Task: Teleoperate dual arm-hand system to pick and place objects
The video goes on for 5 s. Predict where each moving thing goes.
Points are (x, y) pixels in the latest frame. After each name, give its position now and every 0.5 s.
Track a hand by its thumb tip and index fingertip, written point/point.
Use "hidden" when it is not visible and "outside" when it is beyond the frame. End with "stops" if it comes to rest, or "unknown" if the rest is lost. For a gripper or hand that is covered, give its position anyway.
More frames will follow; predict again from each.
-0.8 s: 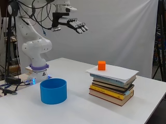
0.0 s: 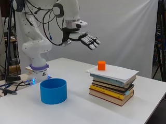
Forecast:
orange cube: (102, 66) (102, 66) (102, 66) (100, 66) (92, 42) (75, 32) (56, 48) (58, 70) (55, 73) (56, 88) (56, 92)
five-fingered robot hand: (92, 42)/(100, 43) (104, 48)/(112, 49) (105, 57)/(113, 57) (100, 64)/(105, 63) (92, 39)/(97, 39) (74, 27)/(79, 27) (55, 44)/(59, 45) (58, 66)/(61, 69) (56, 68)/(59, 72) (58, 68)/(59, 75) (63, 45)/(64, 51)

